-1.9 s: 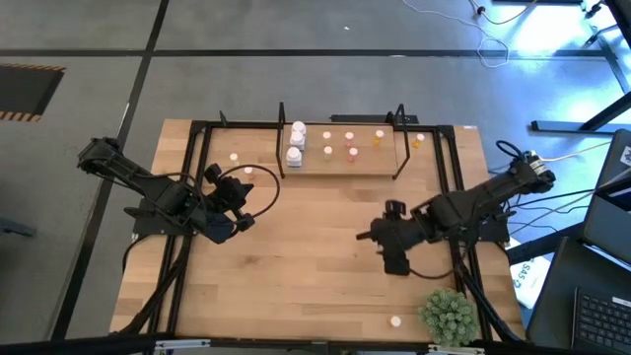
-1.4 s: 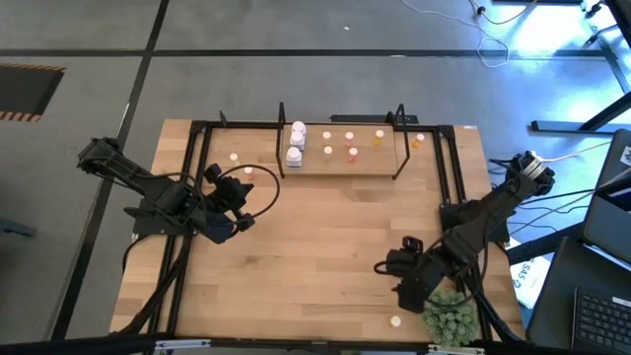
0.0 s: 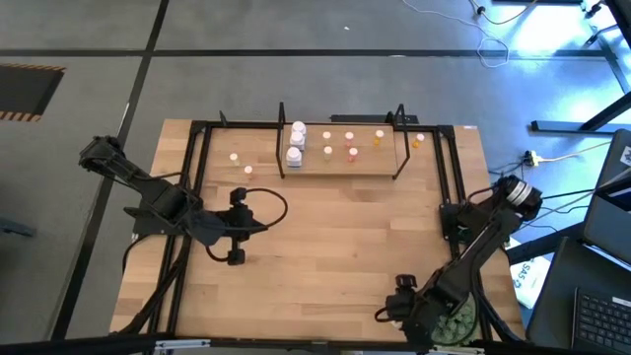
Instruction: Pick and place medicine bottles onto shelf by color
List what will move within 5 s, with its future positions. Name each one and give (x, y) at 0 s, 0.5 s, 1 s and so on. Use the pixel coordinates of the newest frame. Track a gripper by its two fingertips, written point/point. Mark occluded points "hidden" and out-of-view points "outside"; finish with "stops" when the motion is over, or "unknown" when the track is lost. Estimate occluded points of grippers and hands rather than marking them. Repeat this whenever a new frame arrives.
robot's left gripper: (269, 229)/(269, 229) (269, 230)/(269, 230) (269, 243)/(269, 243) (269, 244)/(269, 244) (269, 244)/(269, 244) (269, 244)/(269, 244) (269, 244)/(269, 244) (268, 243)/(268, 243) (272, 234)/(272, 234) (281, 190)/(281, 190) (284, 176)/(284, 176)
robot's right gripper: (400, 329)/(396, 308) (396, 331)/(394, 311) (396, 330)/(394, 310) (395, 329)/(394, 309) (395, 326)/(394, 312) (393, 322)/(392, 313) (381, 301)/(382, 292) (363, 242)/(366, 236) (365, 187)/(370, 182) (373, 160)/(378, 156) (372, 153)/(378, 148)

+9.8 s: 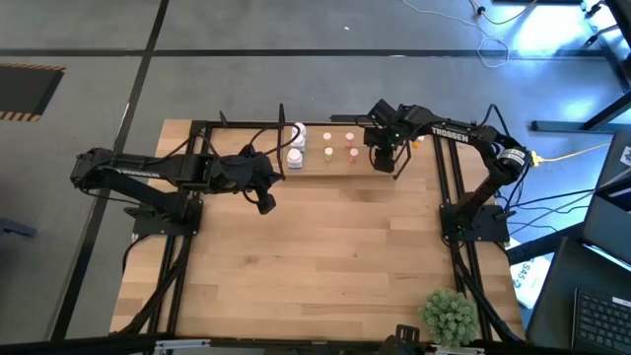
robot's right gripper: (376, 156)/(377, 149) (376, 156)/(377, 149) (376, 156)/(377, 150) (374, 154)/(376, 147) (376, 157)/(378, 150) (376, 155)/(378, 149) (376, 158)/(379, 147) (376, 156)/(380, 145) (379, 152)/(384, 142) (378, 148)/(383, 136) (364, 170)/(366, 158)

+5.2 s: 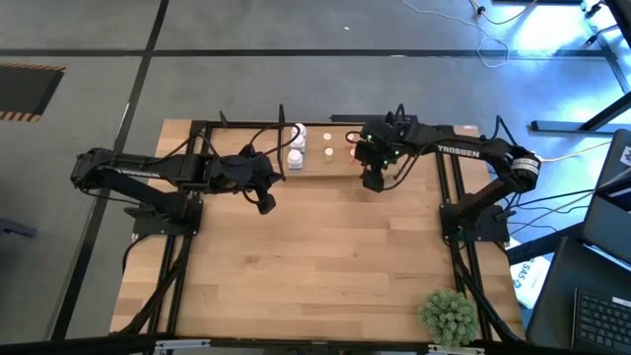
robot's right gripper: (360, 177)/(362, 165) (354, 176)/(358, 165) (354, 171)/(359, 160) (352, 172)/(357, 162) (350, 170)/(354, 159) (350, 172)/(354, 161) (355, 175)/(360, 164) (371, 172)/(377, 161) (397, 154)/(407, 147) (421, 134)/(434, 132) (429, 135)/(442, 136)

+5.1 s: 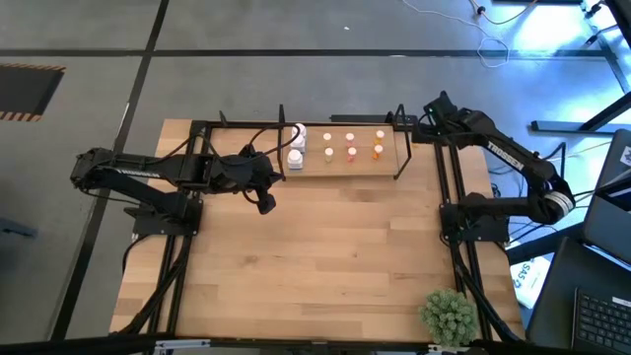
orange medicine bottle with white cap: (378, 152) (378, 152) (378, 152) (375, 152) (372, 153) (372, 153) (372, 153) (364, 153) stops
wooden shelf with black frame: (341, 150) (341, 150) (341, 150) (338, 150) (335, 150) (335, 150) (335, 150) (327, 150) stops
robot's right gripper: (430, 136)/(442, 137) (428, 141)/(441, 141) (420, 142)/(432, 142) (407, 139)/(419, 139) (400, 137)/(412, 137) (406, 133)/(418, 133) (403, 135)/(415, 135) (393, 133)/(403, 132) (400, 131)/(412, 130) (414, 140)/(426, 138) (413, 142)/(424, 142)

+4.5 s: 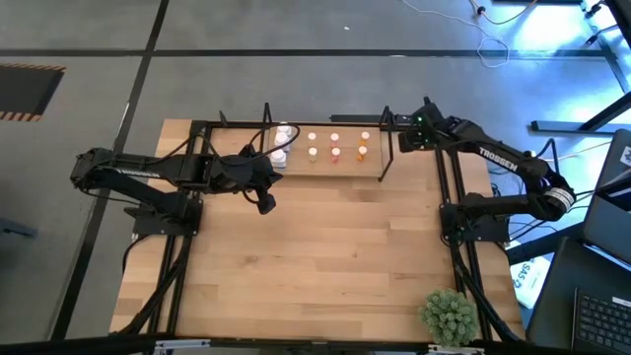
robot's right gripper: (414, 140)/(426, 138) (413, 142)/(424, 142) (412, 141)/(423, 141) (410, 141)/(422, 141) (409, 152)/(420, 151) (413, 153)/(425, 153) (412, 149)/(423, 152) (419, 144)/(429, 148) stops

